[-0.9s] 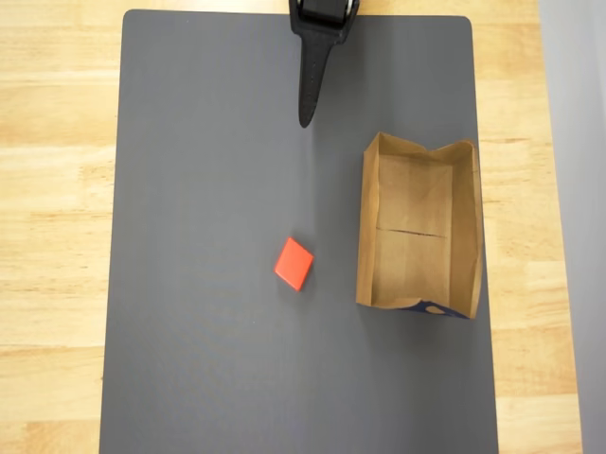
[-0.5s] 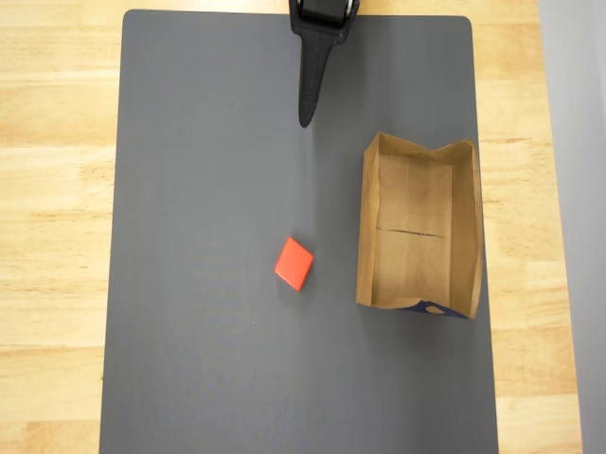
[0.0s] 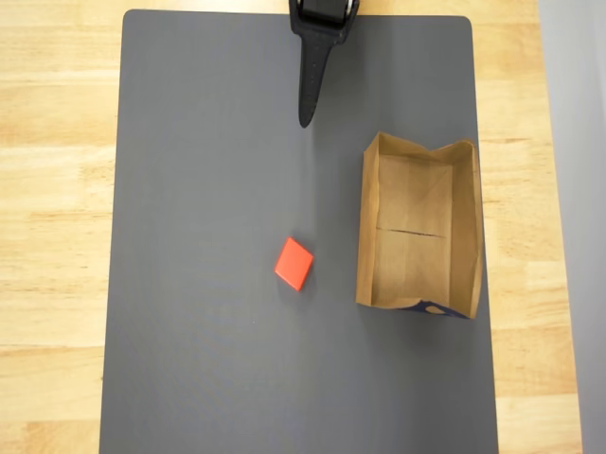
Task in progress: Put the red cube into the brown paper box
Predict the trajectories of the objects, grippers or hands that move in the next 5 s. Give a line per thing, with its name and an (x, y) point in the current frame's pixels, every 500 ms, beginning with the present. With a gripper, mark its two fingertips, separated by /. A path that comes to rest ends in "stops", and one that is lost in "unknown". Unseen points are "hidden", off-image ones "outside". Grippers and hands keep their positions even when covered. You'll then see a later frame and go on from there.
black robot gripper: (304, 127)/(306, 122) (304, 127)/(306, 122) (304, 127)/(306, 122) (304, 127)/(306, 122) (303, 127)/(305, 122) (301, 126)/(303, 121) (299, 126)/(302, 121) (298, 128)/(302, 110) (278, 152)/(287, 116) (251, 235)/(268, 183) (261, 286)/(280, 226)

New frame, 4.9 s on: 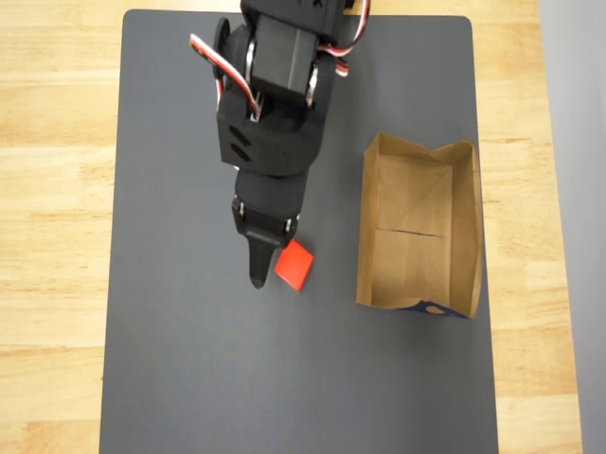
red cube: (294, 264) (294, 264) (289, 272) (284, 280) (279, 288) (344, 251) (404, 217) (429, 210) (443, 264) (452, 297) (452, 297)
brown paper box: (420, 227) (420, 227) (420, 227) (420, 227) (420, 227) (420, 227) (420, 227) (420, 227) (426, 233) (430, 237) (430, 237)
black robot gripper: (258, 288)/(276, 224) (276, 280)/(295, 232) (274, 291)/(292, 242) (271, 301)/(288, 252) (268, 312)/(285, 262) (339, 279)/(341, 234) (408, 243)/(393, 206) (440, 225)/(412, 193) (438, 234)/(405, 200) (381, 211)/(365, 195) (331, 160)/(329, 156)

